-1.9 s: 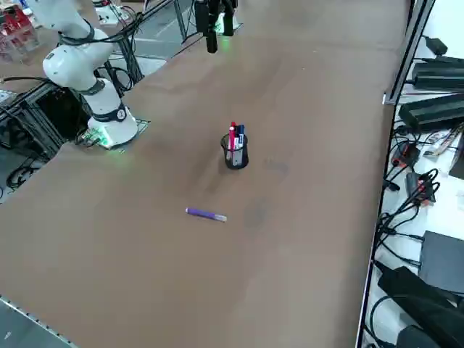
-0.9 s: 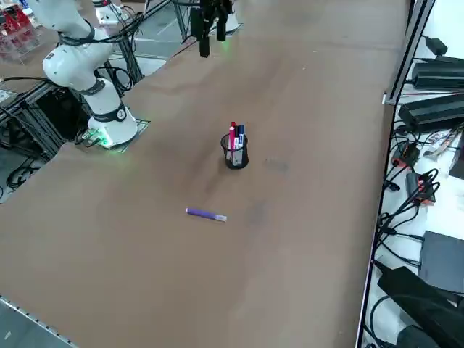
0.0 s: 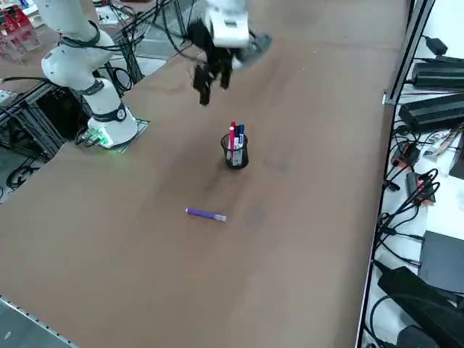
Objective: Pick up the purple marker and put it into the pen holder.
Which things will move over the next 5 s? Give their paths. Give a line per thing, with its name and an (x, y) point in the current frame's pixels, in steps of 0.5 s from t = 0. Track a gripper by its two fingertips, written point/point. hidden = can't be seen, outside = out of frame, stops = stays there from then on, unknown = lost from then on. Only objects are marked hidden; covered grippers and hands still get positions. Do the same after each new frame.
purple marker: (206, 215) (206, 215) (206, 215) (206, 215) (206, 215) (206, 215) (206, 215) (206, 215) (206, 213) (205, 210) (210, 193)
gripper: (205, 106)/(225, 90) (216, 175)/(232, 154) (213, 215)/(228, 193) (210, 227)/(224, 206) (212, 227)/(225, 207) (211, 227)/(225, 206) (211, 230)/(223, 210) (216, 227)/(223, 214) (219, 223)/(222, 217) (219, 221)/(222, 217) (220, 205)/(222, 201)

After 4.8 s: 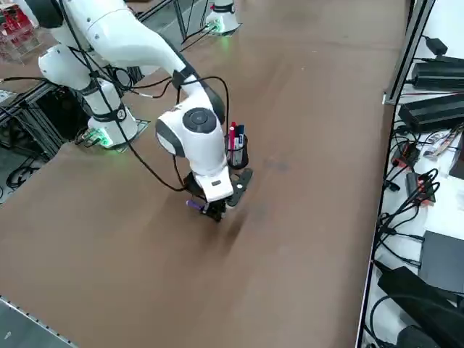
purple marker: (205, 209) (215, 176) (225, 144) (233, 118) (232, 114) (230, 122) (228, 129) (229, 133) (232, 140) (237, 147) (239, 149)
gripper: (218, 218)/(220, 213) (222, 181)/(225, 177) (235, 145)/(239, 142) (238, 124)/(244, 124) (233, 113)/(239, 115) (228, 113)/(234, 115) (222, 119)/(227, 121) (221, 121)/(226, 123) (225, 122)/(229, 124) (220, 117)/(239, 123) (220, 109)/(245, 119)

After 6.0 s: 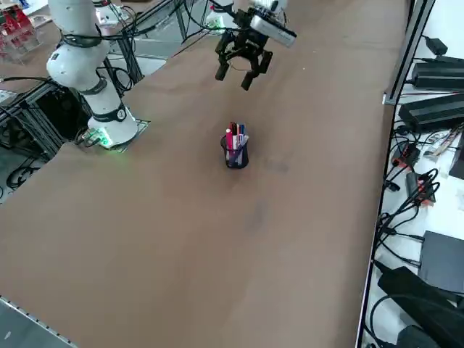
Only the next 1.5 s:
gripper: (218, 80)/(244, 89) (219, 86)/(242, 80) (225, 69)/(242, 53) (230, 57)/(243, 39)

